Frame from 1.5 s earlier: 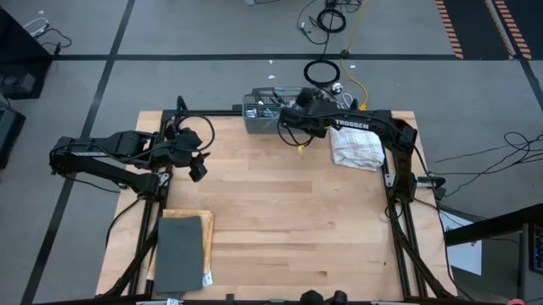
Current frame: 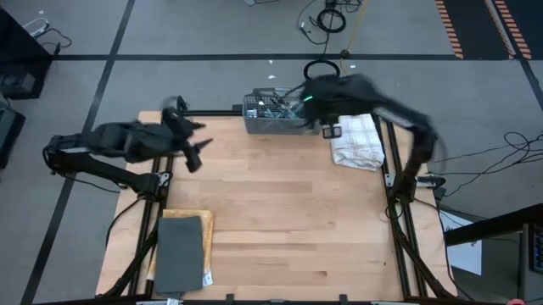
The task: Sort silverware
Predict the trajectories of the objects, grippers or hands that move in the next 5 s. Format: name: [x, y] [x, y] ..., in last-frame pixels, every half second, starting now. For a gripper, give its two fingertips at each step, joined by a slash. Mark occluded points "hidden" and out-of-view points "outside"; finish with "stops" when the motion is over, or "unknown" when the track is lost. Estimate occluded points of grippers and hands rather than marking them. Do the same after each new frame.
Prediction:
robot's left gripper: [207, 128]/[214, 141] [166, 112]/[170, 126] [172, 134]/[171, 146] [185, 148]/[184, 158] [203, 165]/[202, 175] [213, 172]/[212, 182] stops
robot's right gripper: [324, 115]/[323, 106] [357, 122]/[360, 113] [352, 148]/[354, 141] [372, 153]/[371, 146] [349, 168]/[347, 162] [344, 177]/[343, 170] stops

